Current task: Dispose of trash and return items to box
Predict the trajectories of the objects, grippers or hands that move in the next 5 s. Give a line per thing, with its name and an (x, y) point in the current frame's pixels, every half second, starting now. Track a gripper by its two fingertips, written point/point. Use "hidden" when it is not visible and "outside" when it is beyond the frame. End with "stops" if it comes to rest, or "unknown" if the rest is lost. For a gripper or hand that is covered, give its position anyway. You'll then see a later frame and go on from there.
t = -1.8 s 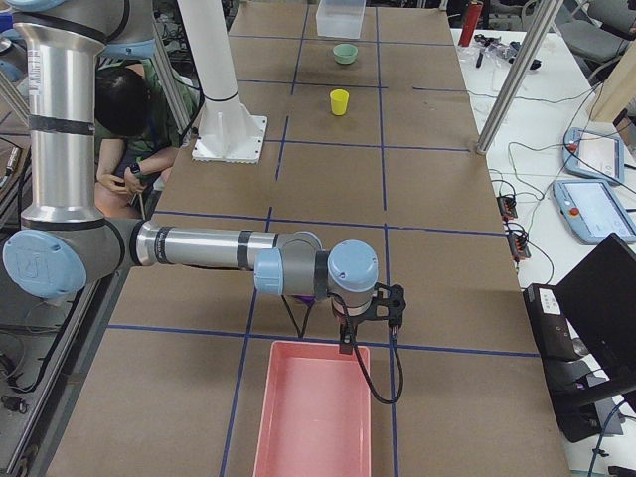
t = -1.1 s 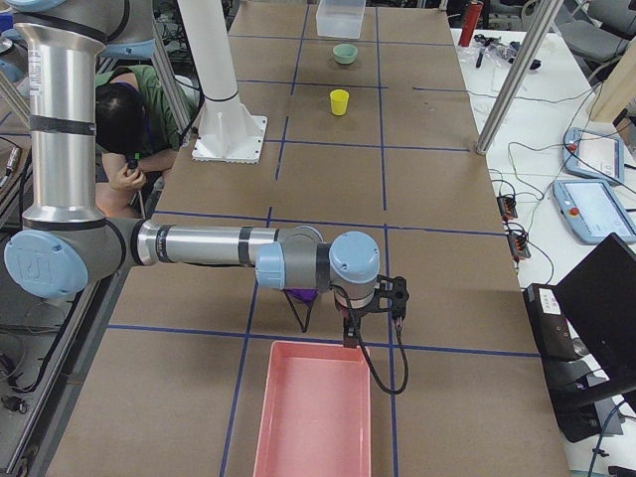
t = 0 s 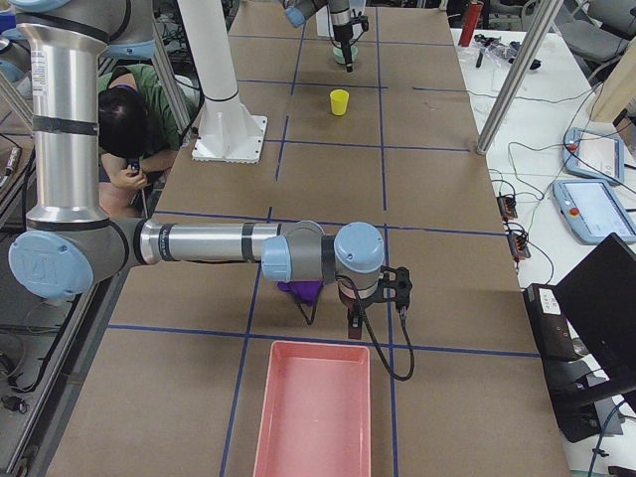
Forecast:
yellow cup: (339, 102) (339, 102) (341, 97) (344, 92) (347, 86) (357, 69) (368, 50) (380, 31) (380, 29) (379, 29) hidden
purple cloth: (311, 275) (311, 275) (311, 275) (311, 275) (311, 275) (311, 275) (311, 275) (311, 275) (310, 274) (309, 273) (312, 255)
robot's left gripper: (348, 68)/(350, 76) (340, 87)/(343, 97) (338, 94)/(340, 103) (337, 100)/(338, 102) (345, 85)/(345, 86) (361, 60)/(361, 61) (375, 37)/(375, 37) (380, 29)/(380, 29) (379, 29)/(379, 29) (378, 27)/(378, 27) (387, 2)/(387, 2)
robot's right gripper: (358, 296)/(356, 332) (360, 287)/(357, 322) (362, 274)/(359, 308) (361, 263)/(359, 297) (358, 252)/(355, 282) (341, 253)/(337, 280) (323, 253)/(318, 278) (313, 253)/(310, 277) (305, 253)/(302, 276) (301, 262)/(301, 267) (304, 252)/(304, 254)

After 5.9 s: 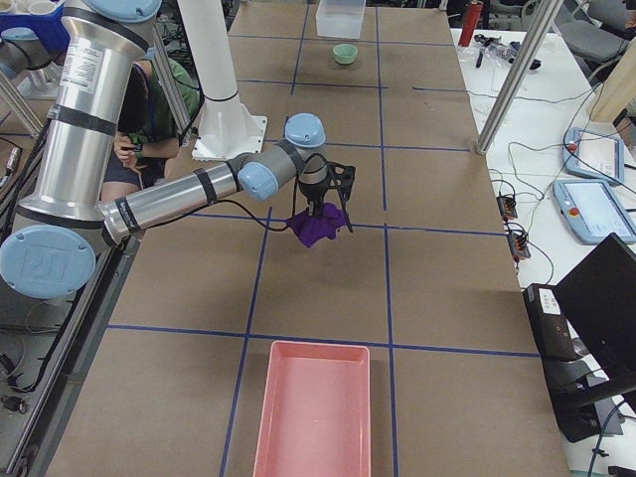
yellow cup: hidden (342, 1) (341, 5) (340, 11) (339, 17) stops
purple cloth: (317, 224) (324, 221) (326, 224) (325, 230) (324, 237) (324, 238) (324, 239) (324, 265) (325, 323) (322, 378) (316, 411)
robot's left gripper: outside outside (339, 4)/(339, 4) (339, 15)/(339, 16) (338, 20)/(338, 20) (337, 19)/(338, 22) (342, 13)/(342, 18) outside/(345, 2) outside (362, 3)/(360, 9) (355, 32)/(354, 39)
robot's right gripper: (320, 213)/(320, 216) (327, 206)/(327, 209) (328, 216)/(327, 218) (325, 219)/(324, 222) (326, 224)/(325, 227) (327, 226)/(326, 229) (327, 225)/(326, 227) (327, 231)/(327, 234) (329, 287)/(329, 290) (326, 370)/(326, 374) (321, 396)/(320, 400)

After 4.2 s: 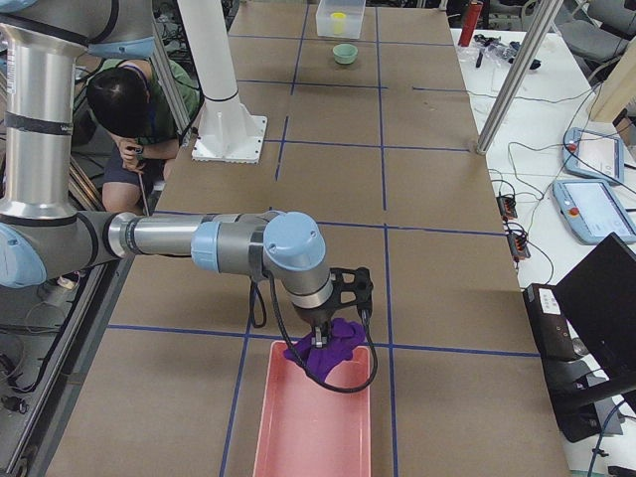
green bowl: (345, 54) (345, 54) (345, 54) (345, 54) (345, 54) (343, 51) (339, 43) (334, 36) hidden hidden hidden
purple cloth: (326, 349) (320, 402) (313, 416) (315, 423) (317, 430) stops
robot's left gripper: outside (359, 17)/(358, 23) (353, 38)/(352, 44) (349, 44)/(348, 50) (347, 47)/(346, 54) (344, 53)/(343, 58) (337, 53)/(337, 53) (333, 39)/(333, 39) (340, 25)/(339, 25) outside outside
robot's right gripper: (328, 330)/(328, 333) (323, 388)/(323, 392) (318, 400)/(318, 404) (312, 403)/(311, 418) (313, 387)/(310, 432) (320, 362)/(317, 409) (328, 316)/(325, 360) (336, 291)/(333, 332) (338, 278)/(339, 317) (335, 276)/(337, 314) (335, 268)/(337, 306)

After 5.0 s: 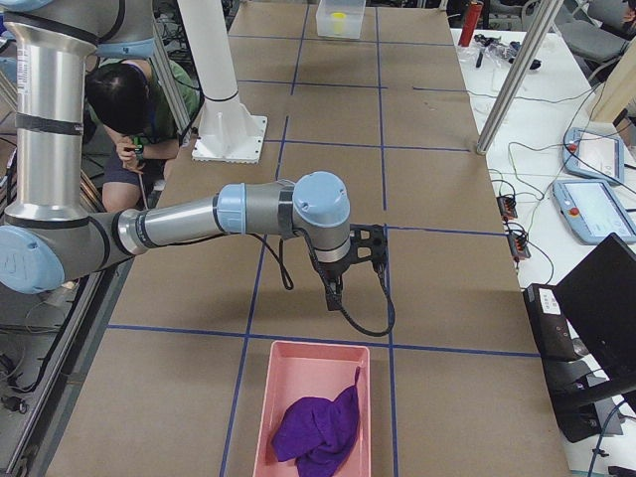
robot's left gripper: outside outside outside outside outside outside outside outside outside outside outside/(354, 2)
robot's right gripper: (335, 268)/(337, 305) (336, 260)/(337, 295) (349, 273)/(352, 307) (349, 282)/(353, 316) (339, 295)/(343, 329) (338, 300)/(342, 335) (339, 300)/(343, 335) (338, 301)/(342, 336) (338, 301)/(341, 337) (337, 302)/(340, 338) (335, 308)/(337, 344)

